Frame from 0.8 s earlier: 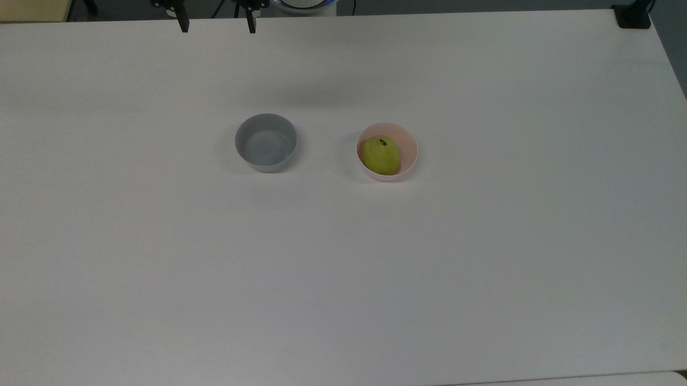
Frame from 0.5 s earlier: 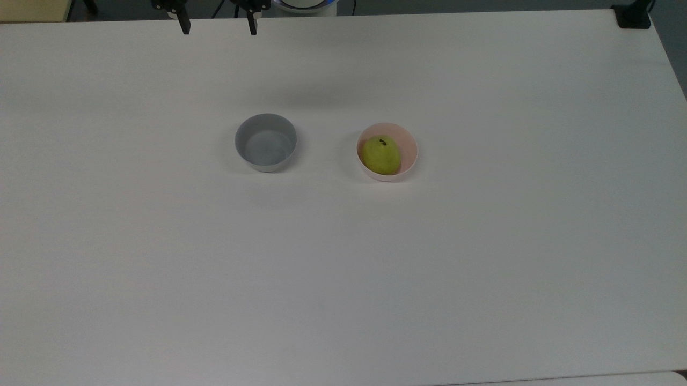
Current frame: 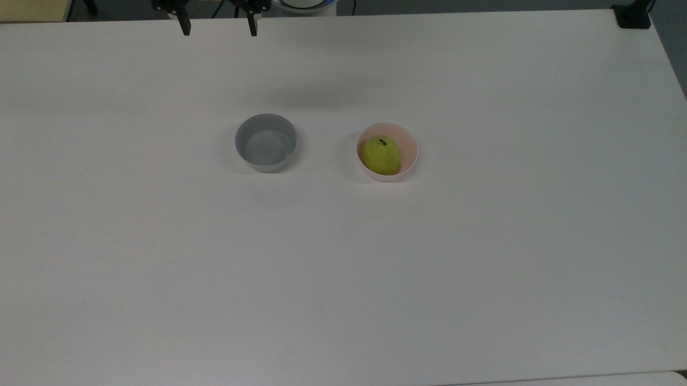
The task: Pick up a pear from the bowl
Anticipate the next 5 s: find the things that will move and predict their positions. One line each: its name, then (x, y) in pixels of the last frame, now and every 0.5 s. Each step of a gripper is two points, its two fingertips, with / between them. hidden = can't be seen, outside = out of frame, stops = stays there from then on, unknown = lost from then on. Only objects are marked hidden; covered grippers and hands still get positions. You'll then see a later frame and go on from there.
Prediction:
green pear: (381, 155) (381, 155) (381, 155) (381, 155) (381, 155) (381, 155) (381, 155) (383, 155) (378, 151) (361, 136) (297, 102)
gripper: (191, 32)/(252, 34) (199, 41)/(260, 38) (254, 68)/(309, 52) (315, 82)/(363, 59) (365, 119)/(412, 103) (365, 145)/(410, 130) (367, 159)/(409, 143) (373, 166)/(401, 155) (371, 165)/(399, 155) (352, 142)/(384, 133) (288, 109)/(326, 103)

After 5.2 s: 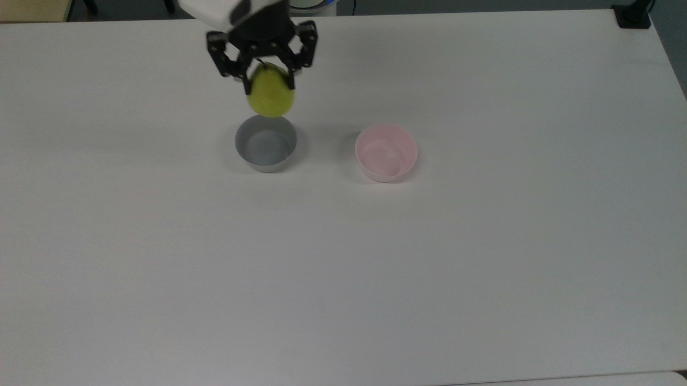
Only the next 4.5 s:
green pear: (270, 90) (200, 66) (151, 78) (141, 121) (145, 153) (152, 160) stops
gripper: (254, 94)/(294, 89) (180, 66)/(222, 64) (113, 74)/(154, 70) (110, 128)/(146, 125) (128, 158)/(161, 156) (135, 162)/(167, 160) (117, 127)/(169, 126) (122, 52)/(181, 51) outside/(216, 0) (181, 12)/(242, 11)

